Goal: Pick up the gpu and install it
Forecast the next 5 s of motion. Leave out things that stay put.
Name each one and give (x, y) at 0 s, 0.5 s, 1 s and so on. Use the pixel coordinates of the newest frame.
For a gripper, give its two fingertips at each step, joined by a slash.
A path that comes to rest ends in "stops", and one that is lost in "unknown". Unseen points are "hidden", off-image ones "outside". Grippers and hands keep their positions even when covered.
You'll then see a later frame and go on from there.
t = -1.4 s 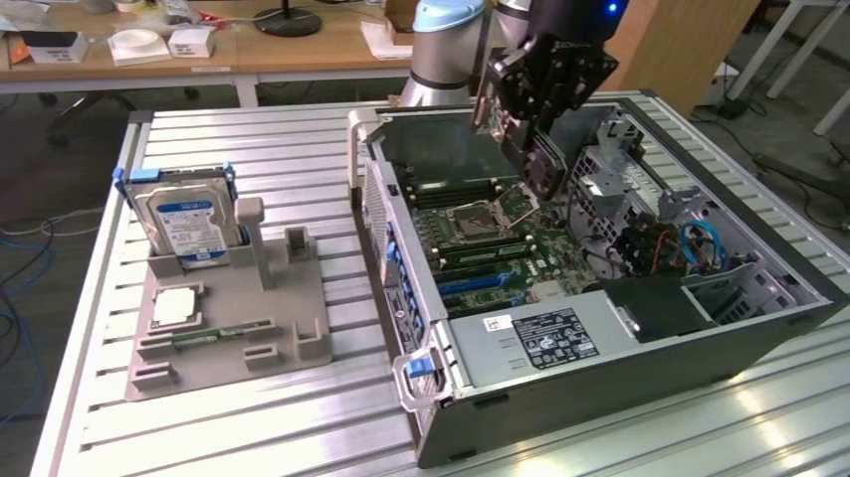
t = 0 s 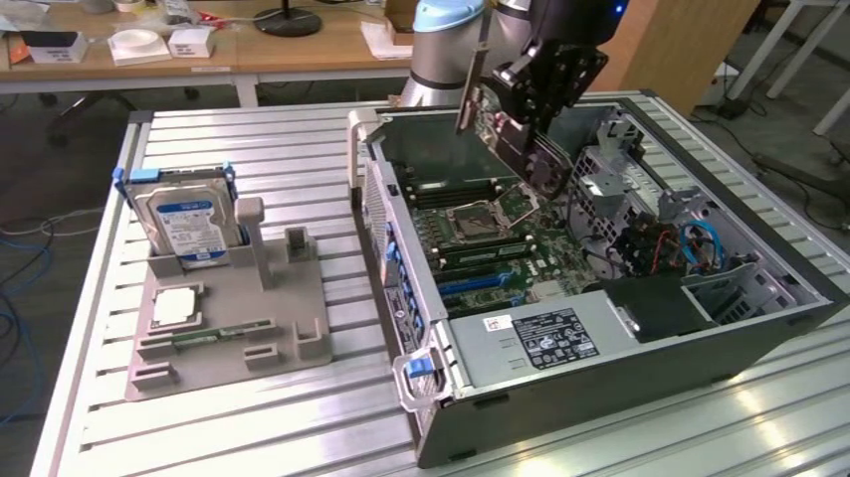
graphics card: (517, 138) (515, 138) (513, 139) (511, 140) (510, 141) (509, 143) (508, 145) (507, 147) (507, 150) stops

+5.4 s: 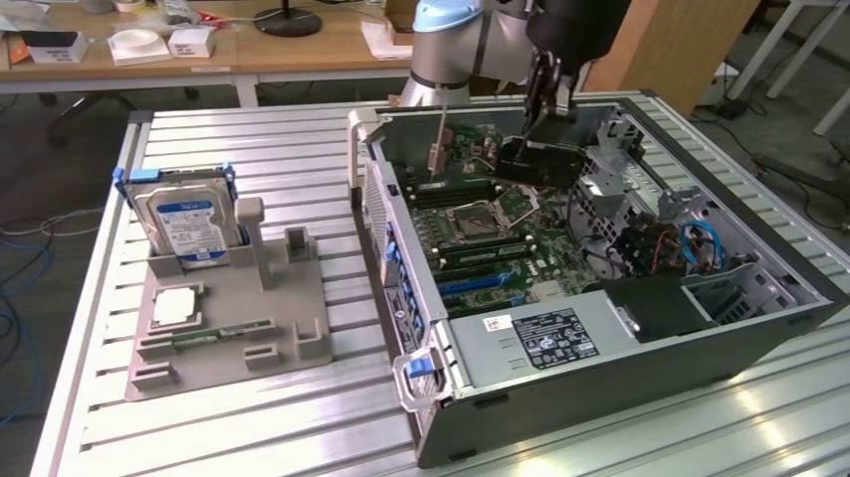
graphics card: (507, 156) (507, 159) (507, 162) (507, 165) (507, 169) (507, 173) (506, 177) (505, 183) (504, 190) (503, 197) (501, 204)
black robot gripper: (519, 159)/(523, 152) (520, 161)/(523, 155) (521, 164)/(523, 157) (522, 166)/(523, 160) (523, 169)/(523, 162) (523, 173)/(523, 166) (523, 177)/(522, 171) (522, 183)/(521, 176) (520, 189)/(519, 183) (519, 196)/(517, 189) (517, 202)/(516, 195)

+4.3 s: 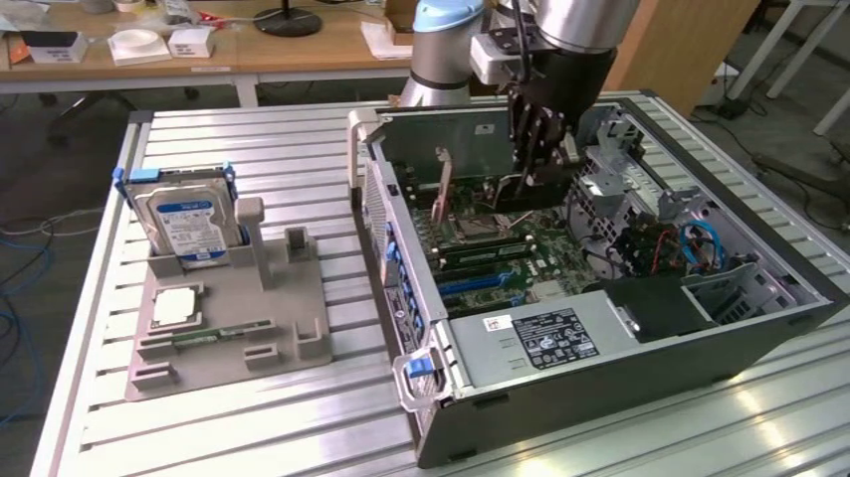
graphics card: (503, 195) (502, 201) (499, 208) (498, 214) (498, 221) (497, 228) (493, 235) (491, 242) (489, 250) (486, 256) (483, 261)
black robot gripper: (519, 193)/(518, 187) (518, 199)/(516, 193) (515, 205)/(514, 199) (513, 211)/(512, 204) (513, 218)/(512, 211) (512, 225)/(511, 219) (508, 232)/(507, 225) (505, 240)/(504, 233) (502, 248)/(501, 241) (499, 252)/(497, 246) (495, 257)/(494, 250)

